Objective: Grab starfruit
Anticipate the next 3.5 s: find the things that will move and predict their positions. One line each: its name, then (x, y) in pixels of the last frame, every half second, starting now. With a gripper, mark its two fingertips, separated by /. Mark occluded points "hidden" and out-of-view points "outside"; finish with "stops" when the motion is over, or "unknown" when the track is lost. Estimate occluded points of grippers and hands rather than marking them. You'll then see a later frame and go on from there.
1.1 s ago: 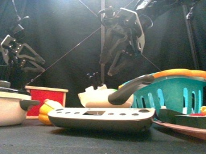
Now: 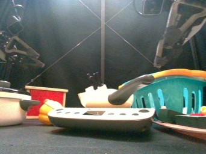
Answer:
right gripper: (167, 47)/(157, 67) (191, 29)/(183, 57) (202, 42)/(202, 64) outside outside outside outside outside

